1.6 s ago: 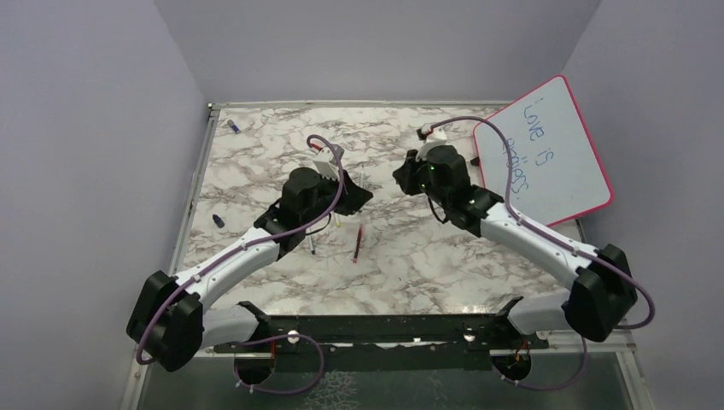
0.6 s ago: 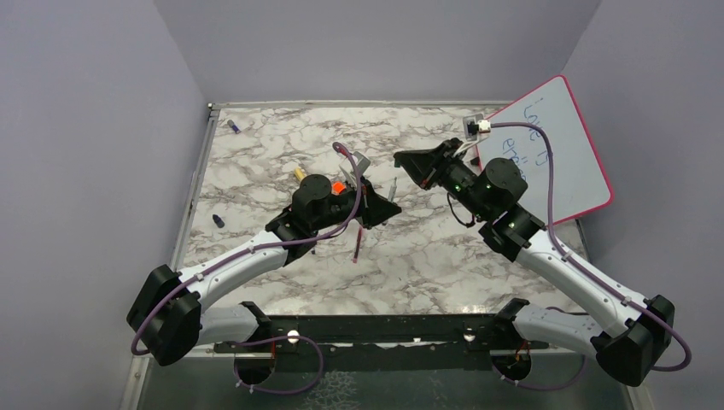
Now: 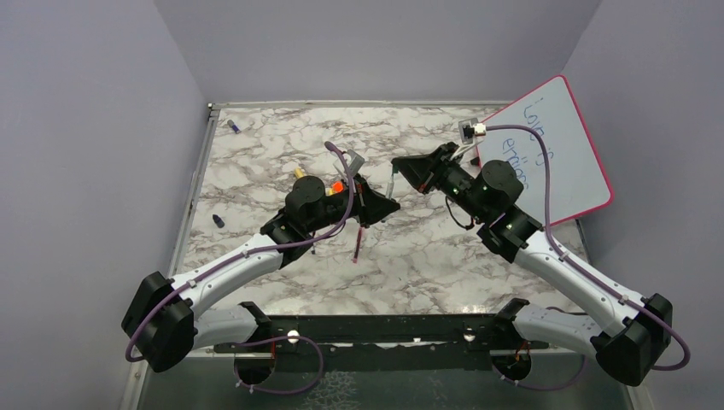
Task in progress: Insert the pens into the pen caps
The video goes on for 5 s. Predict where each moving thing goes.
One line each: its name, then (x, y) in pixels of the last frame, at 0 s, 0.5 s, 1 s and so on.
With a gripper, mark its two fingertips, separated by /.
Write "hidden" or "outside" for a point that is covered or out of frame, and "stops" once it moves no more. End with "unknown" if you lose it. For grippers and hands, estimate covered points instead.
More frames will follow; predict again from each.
white pen with green tip: (389, 191) (388, 193) (386, 198) (383, 208) (378, 210) (380, 211) (382, 216) stops
green pen cap: (395, 169) (392, 174) (389, 181) (386, 191) (382, 194) (386, 193) (387, 200) stops
robot's left gripper: (399, 203)/(400, 204) (399, 203)/(399, 204) (397, 205)/(398, 206) (395, 217)/(395, 218) (391, 222)/(392, 223) stops
robot's right gripper: (394, 159)/(396, 158) (392, 161)/(394, 161) (389, 170)/(390, 169) (387, 184)/(388, 182) (382, 202)/(384, 188) (384, 198)/(386, 179) (385, 186)/(385, 175) (383, 186)/(383, 183) (382, 187)/(384, 171) (377, 185)/(379, 175) (375, 189)/(375, 187)

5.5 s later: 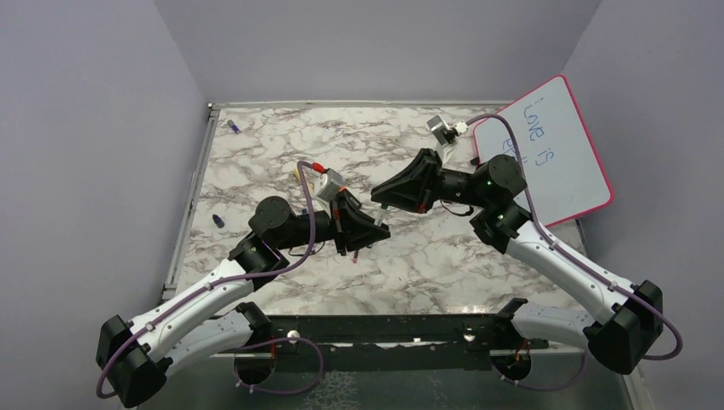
white pen with green tip: (379, 223) (382, 223) (384, 221) (385, 217) (384, 214) (385, 203) (379, 210) (366, 214) (372, 220) (382, 230) (382, 231)
green pen cap: (385, 205) (389, 205) (392, 202) (393, 200) (391, 199) (394, 187) (387, 195) (371, 197) (377, 202) (389, 212) (389, 213)
robot's left gripper: (389, 227)/(390, 228) (392, 227)/(393, 228) (394, 225)/(395, 226) (394, 219)/(395, 220) (392, 219)/(393, 220) (394, 207)/(394, 208) (388, 216)/(389, 217) (373, 223)/(374, 224) (379, 224)/(381, 224) (378, 228)/(385, 228) (349, 206)/(378, 205)
robot's right gripper: (372, 196)/(371, 194) (377, 196)/(376, 194) (381, 193)/(380, 192) (382, 189)/(382, 188) (379, 191)/(379, 190) (380, 181)/(380, 179) (378, 182)/(378, 181) (384, 181)/(397, 176) (397, 186)/(414, 185) (404, 189)/(423, 190) (417, 199)/(447, 202)

